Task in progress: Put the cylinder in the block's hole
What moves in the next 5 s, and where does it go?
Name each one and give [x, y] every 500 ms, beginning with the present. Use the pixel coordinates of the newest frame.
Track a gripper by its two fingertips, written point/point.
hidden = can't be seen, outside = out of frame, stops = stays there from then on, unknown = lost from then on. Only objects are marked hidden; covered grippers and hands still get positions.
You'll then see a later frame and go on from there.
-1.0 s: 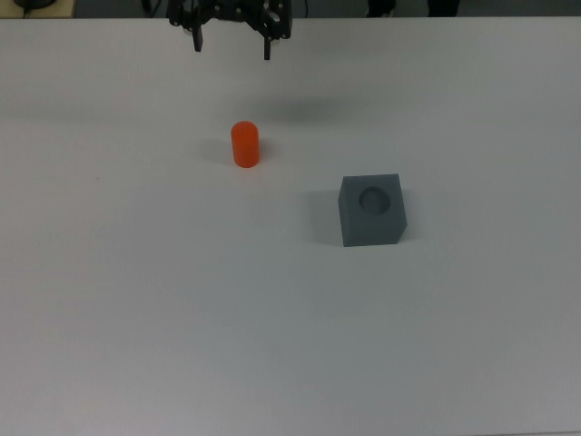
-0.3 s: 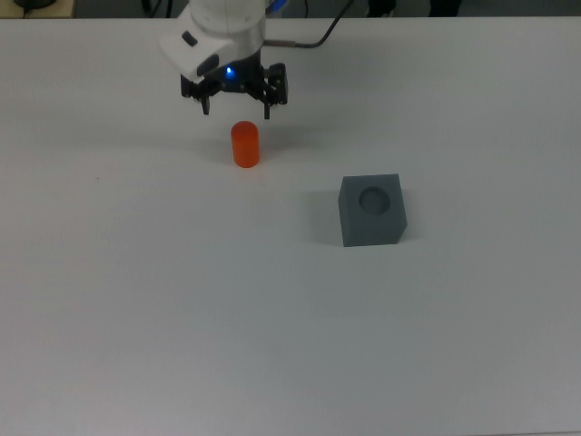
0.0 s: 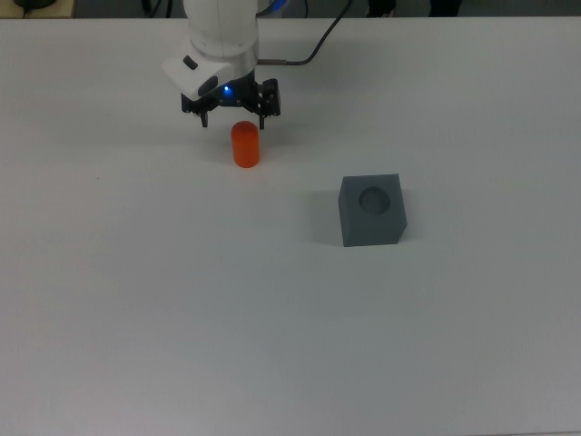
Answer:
orange cylinder: [245, 144] [240, 146] [239, 147] [237, 151] [302, 163] [364, 187] [377, 189] stops
gripper: [209, 123]/[260, 125] [217, 133]/[254, 133] [217, 143]/[257, 144] [222, 150]/[250, 150] [283, 157]/[315, 155] [355, 188]/[386, 185] [368, 188]/[398, 184] [355, 187]/[393, 183] [333, 166]/[391, 164] [231, 76]/[299, 85] [186, 45]/[254, 57]

